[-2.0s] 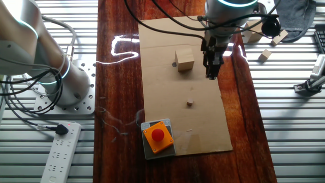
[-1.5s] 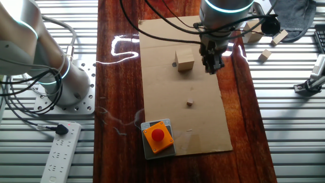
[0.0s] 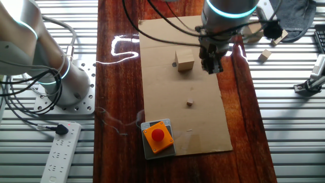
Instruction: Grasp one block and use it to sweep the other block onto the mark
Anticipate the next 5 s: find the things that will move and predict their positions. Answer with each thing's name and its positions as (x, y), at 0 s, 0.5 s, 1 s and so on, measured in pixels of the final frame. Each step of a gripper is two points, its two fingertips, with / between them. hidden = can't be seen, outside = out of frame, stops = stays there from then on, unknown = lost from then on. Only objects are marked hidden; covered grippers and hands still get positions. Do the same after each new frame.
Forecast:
gripper: (205, 69)/(205, 69) (201, 92)/(201, 92) (198, 101)/(198, 101) (198, 100)/(198, 100) (198, 99)/(198, 99) (196, 98)/(196, 98) (197, 99)/(197, 99) (196, 99)/(196, 99) (197, 99)/(197, 99) (196, 99)/(196, 99) (194, 108)/(194, 108)

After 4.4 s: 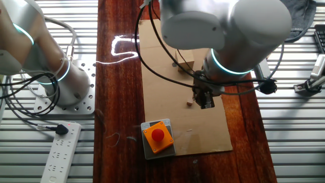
gripper: (196, 99)/(196, 99) (195, 108)/(195, 108) (192, 108)/(192, 108) stops

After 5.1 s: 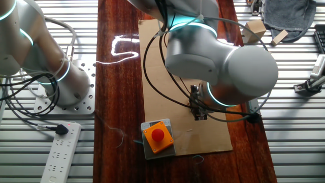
small wooden cube: (190, 103) (190, 103) (190, 103) (190, 103) (190, 103) (190, 103) (190, 103) (189, 101) (190, 96) (189, 90) (188, 82)
gripper: (191, 107)/(191, 107) (191, 107)/(191, 107) (191, 107)/(191, 107) (191, 107)/(191, 107) (191, 107)/(191, 107) (191, 107)/(191, 107) (189, 106)/(189, 106) (190, 105)/(190, 105) (190, 99)/(190, 99) (189, 94)/(189, 94) (189, 85)/(189, 85)

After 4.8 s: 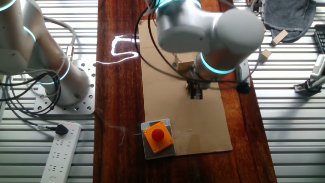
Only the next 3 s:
small wooden cube: (188, 86) (188, 77) (187, 72) (187, 70) stops
gripper: (189, 88)/(189, 88) (189, 81)/(189, 81) (188, 76)/(188, 76) (189, 73)/(189, 73) stops

